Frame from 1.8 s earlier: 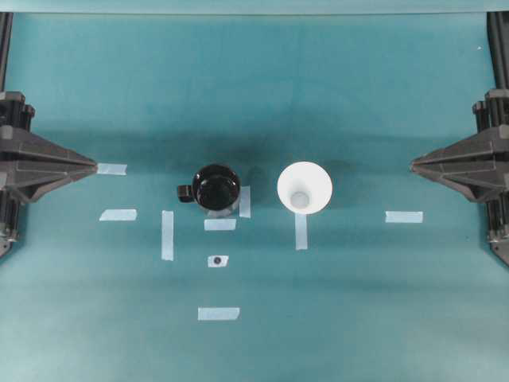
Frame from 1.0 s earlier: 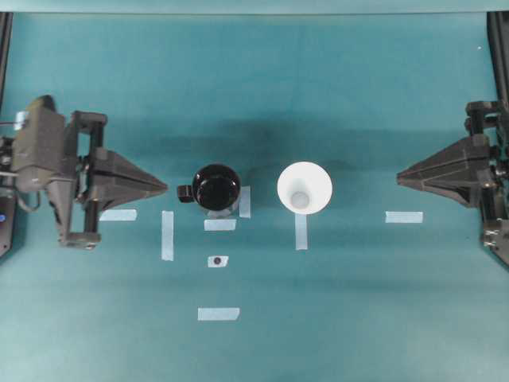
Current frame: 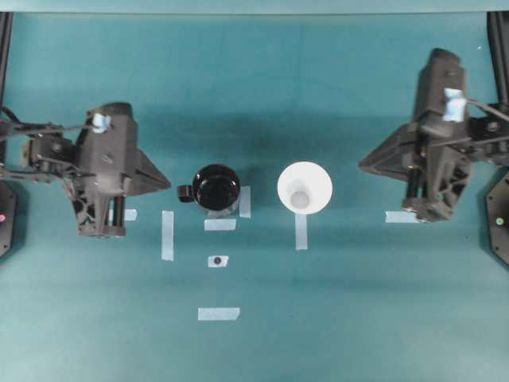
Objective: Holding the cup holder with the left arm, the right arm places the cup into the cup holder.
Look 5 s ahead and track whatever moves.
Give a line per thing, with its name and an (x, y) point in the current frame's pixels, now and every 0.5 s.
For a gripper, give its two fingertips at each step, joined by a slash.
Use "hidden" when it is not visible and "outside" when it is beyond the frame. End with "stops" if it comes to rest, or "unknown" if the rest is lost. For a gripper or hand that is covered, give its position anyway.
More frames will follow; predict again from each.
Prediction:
robot's left gripper: (171, 183)/(171, 184) (174, 186)/(174, 188) (173, 186)/(173, 188) (177, 186)/(177, 187) (187, 156)/(183, 199) (193, 160)/(191, 207) (190, 167)/(190, 212) (189, 172)/(190, 215) (191, 173)/(193, 216) stops
robot's right gripper: (362, 168)/(363, 167) (341, 161)/(342, 161) (329, 165)/(330, 164) (329, 168)/(330, 164) (317, 185)/(333, 137) (311, 182)/(328, 136) (310, 181)/(327, 136) (307, 184)/(324, 141) (304, 188)/(321, 146) stops

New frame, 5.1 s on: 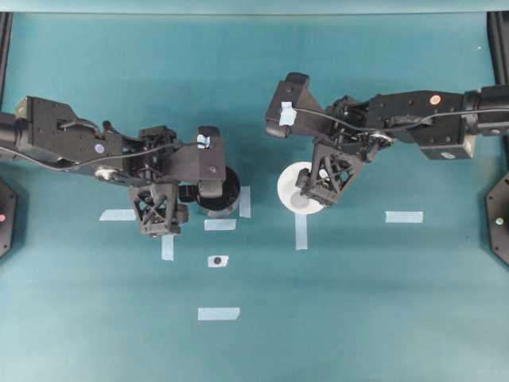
black cup holder with handle: (216, 190) (216, 190) (216, 190) (219, 189) (220, 189) (227, 188) (235, 188) (242, 188) (249, 184) (259, 179) (267, 176)
white paper cup: (305, 188) (305, 188) (305, 187) (304, 183) (303, 185) (302, 184) (303, 178) (306, 172) (310, 167) (303, 155) (295, 151)
robot's left gripper: (193, 174)/(195, 217) (196, 174)/(197, 216) (198, 180)/(199, 209) (201, 187)/(201, 200) (201, 187)/(201, 200) (205, 186)/(205, 199) (208, 190)/(208, 201) (219, 187)/(219, 198) (224, 182)/(224, 194) (232, 179)/(232, 190) (243, 175)/(243, 187)
robot's right gripper: (302, 189)/(318, 147) (302, 188)/(319, 146) (303, 187)/(319, 148) (307, 169)/(307, 167) (306, 171)/(307, 169) (303, 167)/(304, 166) (306, 163)/(306, 161) (310, 158)/(311, 157) (312, 152)/(313, 150) (303, 138)/(303, 136) (292, 134)/(293, 132)

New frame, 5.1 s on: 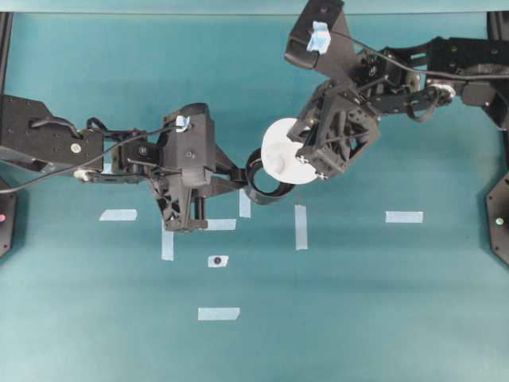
black cup holder with handle: (268, 176) (269, 175) (271, 174) (272, 175) (274, 176) (275, 177) (274, 181) (276, 196) (277, 206) (272, 209) (267, 208)
white paper cup: (293, 151) (293, 157) (289, 163) (286, 167) (286, 168) (285, 169) (283, 173) (285, 190) (286, 201) (278, 205) (269, 204)
robot's left gripper: (244, 174)/(244, 186) (245, 173)/(246, 185) (248, 172)/(249, 184) (249, 172)/(249, 184) (250, 172)/(251, 184) (251, 176)/(251, 188) (254, 178)/(254, 190) (254, 198)/(254, 210) (257, 207)/(257, 218) (250, 210)/(249, 221) (247, 209)/(247, 219)
robot's right gripper: (292, 135)/(293, 134) (291, 139)/(292, 138) (287, 147)/(287, 145) (287, 151)/(287, 150) (286, 152)/(287, 149) (277, 172)/(297, 133) (274, 167)/(295, 129) (279, 164)/(300, 125) (283, 169)/(303, 130) stops

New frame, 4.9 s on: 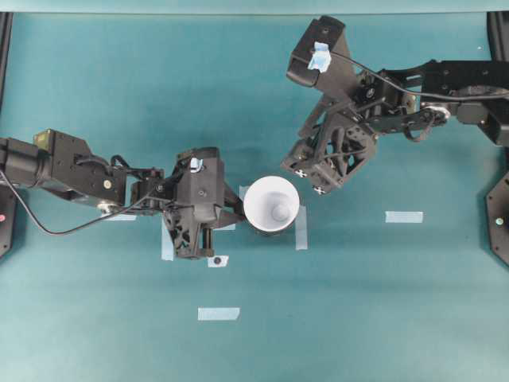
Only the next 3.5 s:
robot's left gripper: (248, 208)/(248, 219) (239, 210)/(239, 221) (242, 207)/(242, 220) (243, 191)/(244, 232) (244, 190)/(245, 230) (239, 183)/(239, 227) (230, 181)/(231, 226) (230, 182)/(230, 227)
robot's right gripper: (281, 169)/(303, 132) (279, 173)/(301, 135) (280, 176)/(300, 138) (282, 179)/(303, 141) (283, 182)/(303, 144) (282, 183)/(303, 144) (283, 189)/(302, 149) (285, 189)/(304, 149)

